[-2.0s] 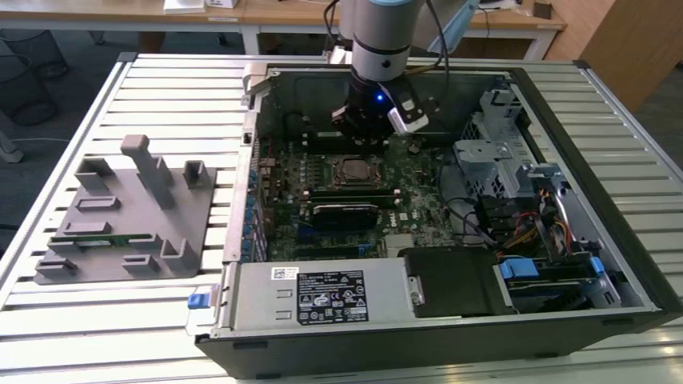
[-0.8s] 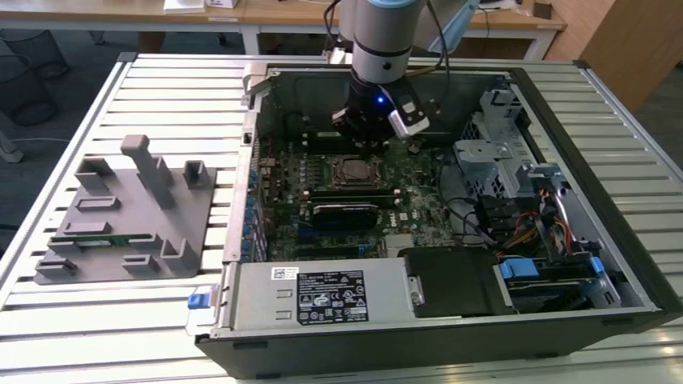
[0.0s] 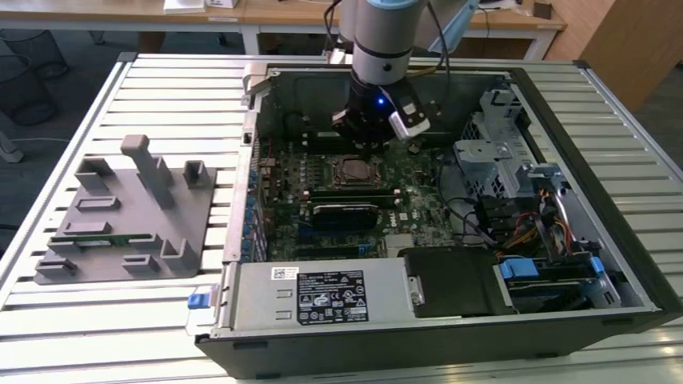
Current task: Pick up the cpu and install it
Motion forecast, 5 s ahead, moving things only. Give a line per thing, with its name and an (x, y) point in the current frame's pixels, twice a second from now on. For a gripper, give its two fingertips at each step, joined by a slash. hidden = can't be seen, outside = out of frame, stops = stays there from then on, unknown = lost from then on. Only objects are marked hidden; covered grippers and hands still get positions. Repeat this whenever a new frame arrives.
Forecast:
gripper: (364, 160)/(364, 160) (365, 162)/(364, 162) (365, 165)/(365, 165) (366, 161)/(365, 161) (366, 158)/(366, 158) (367, 162)/(367, 162) (368, 167)/(368, 167) (368, 169)/(368, 169) (369, 165)/(368, 165) (369, 167)/(368, 167) (368, 173)/(368, 174)

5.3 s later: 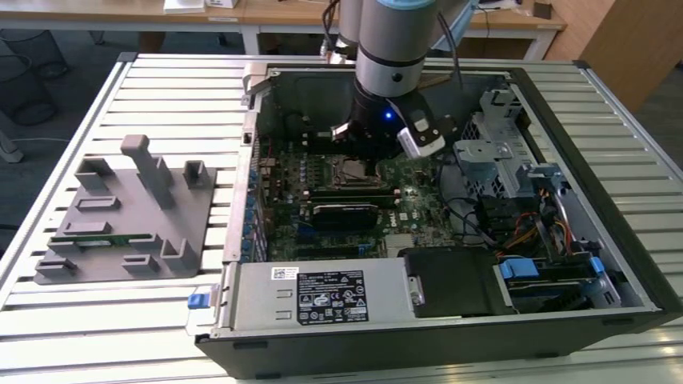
gripper: (368, 177)/(368, 177) (368, 181)/(367, 182) (363, 182)/(362, 182) (357, 183)/(357, 183) (354, 185)/(354, 185) (353, 187)/(353, 187) (349, 188)/(348, 188) (346, 189)/(346, 189) stops

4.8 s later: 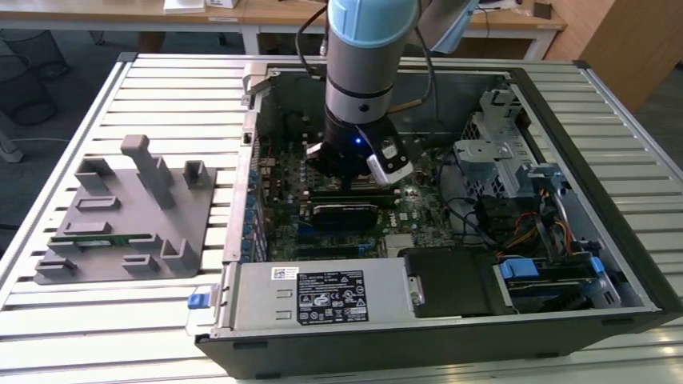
gripper: (345, 192)/(345, 192) (343, 195)/(343, 195) (341, 194)/(341, 194) (338, 195)/(338, 195) (335, 194)/(335, 194) (334, 193)/(334, 193) stops

